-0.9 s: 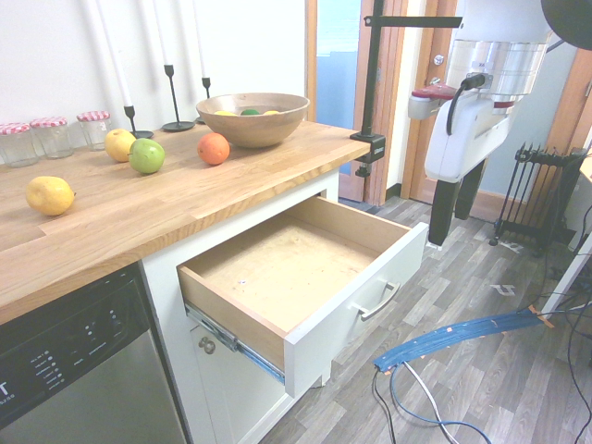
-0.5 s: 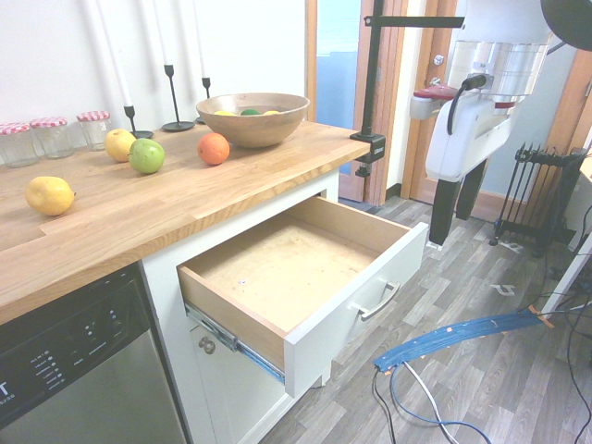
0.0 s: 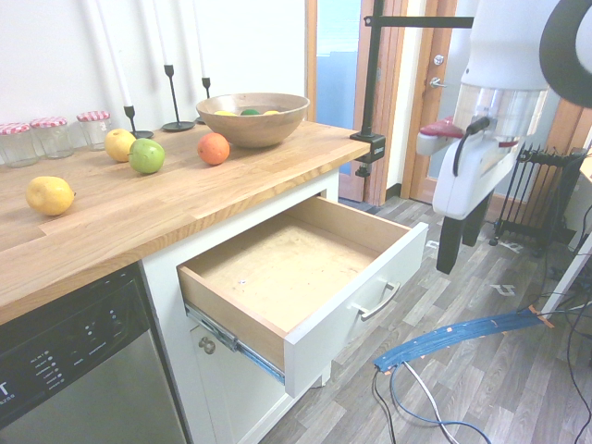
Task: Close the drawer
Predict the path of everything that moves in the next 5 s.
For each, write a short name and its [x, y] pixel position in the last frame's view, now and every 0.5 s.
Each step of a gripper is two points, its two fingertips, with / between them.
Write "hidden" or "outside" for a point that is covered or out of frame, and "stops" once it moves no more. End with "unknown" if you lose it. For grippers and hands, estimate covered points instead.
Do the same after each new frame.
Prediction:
white wooden drawer: [302, 277] [302, 277] [302, 277] [302, 277] [302, 277] [302, 277] [302, 277] [302, 277] [297, 276] [278, 265] [256, 253]
gripper: [467, 240]/[448, 263] [460, 285]/[441, 310] [449, 317]/[431, 343] [430, 333]/[413, 358] [417, 332]/[400, 356] [412, 333]/[400, 349] [408, 339]/[403, 345] [394, 332]/[394, 333] [377, 320]/[377, 320] [353, 303]/[353, 303] [327, 286]/[327, 286]

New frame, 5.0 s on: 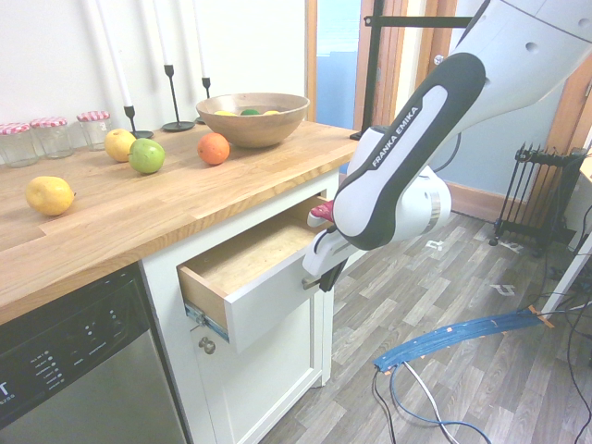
white wooden drawer: [256, 253] [244, 247] [233, 241] [226, 237] [225, 237] [221, 235] stops
gripper: [327, 286]/[327, 286] [305, 279]/[305, 279] [289, 268]/[289, 268] [275, 264]/[275, 264] [273, 264]/[273, 264] [263, 247]/[263, 247] [286, 259]/[286, 259] [366, 244]/[366, 244] [407, 233]/[407, 233] [430, 232]/[429, 233] [449, 227]/[441, 234]

